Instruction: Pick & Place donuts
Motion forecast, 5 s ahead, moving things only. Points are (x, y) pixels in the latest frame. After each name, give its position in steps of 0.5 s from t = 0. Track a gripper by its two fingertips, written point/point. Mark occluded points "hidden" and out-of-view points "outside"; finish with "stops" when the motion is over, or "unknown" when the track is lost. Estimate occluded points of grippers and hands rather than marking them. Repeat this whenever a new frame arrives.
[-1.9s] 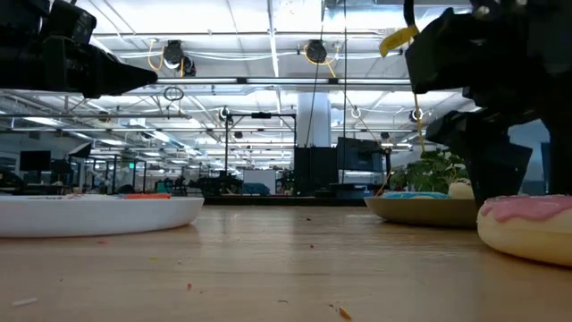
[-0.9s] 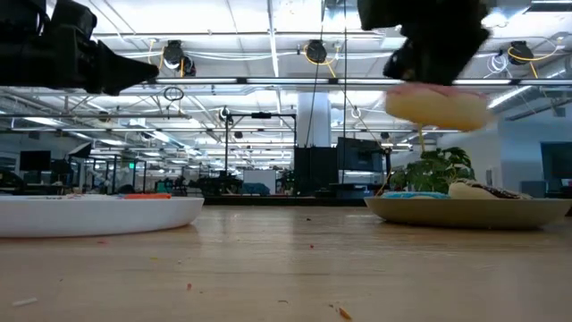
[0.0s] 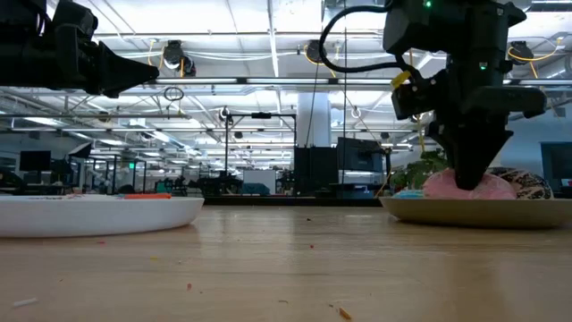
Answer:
pink frosted donut: (469, 191) (478, 190) (487, 189) (491, 188) stops
robot's left gripper: (161, 71)/(161, 70) (161, 67)/(160, 66) (160, 64)/(159, 62) (160, 60)/(159, 58) (160, 23)/(160, 23) outside (132, 45)/(132, 45) (135, 61)/(135, 61) (136, 67)/(135, 67) (140, 73)/(137, 72) (140, 73)/(137, 72)
robot's right gripper: (453, 180)/(451, 180) (467, 174)/(456, 172) (477, 172)/(462, 169) (453, 99)/(441, 107) (459, 15)/(458, 16) (471, 34)/(471, 34) (467, 48)/(467, 48) (468, 68)/(468, 68) (458, 73)/(458, 73) stops

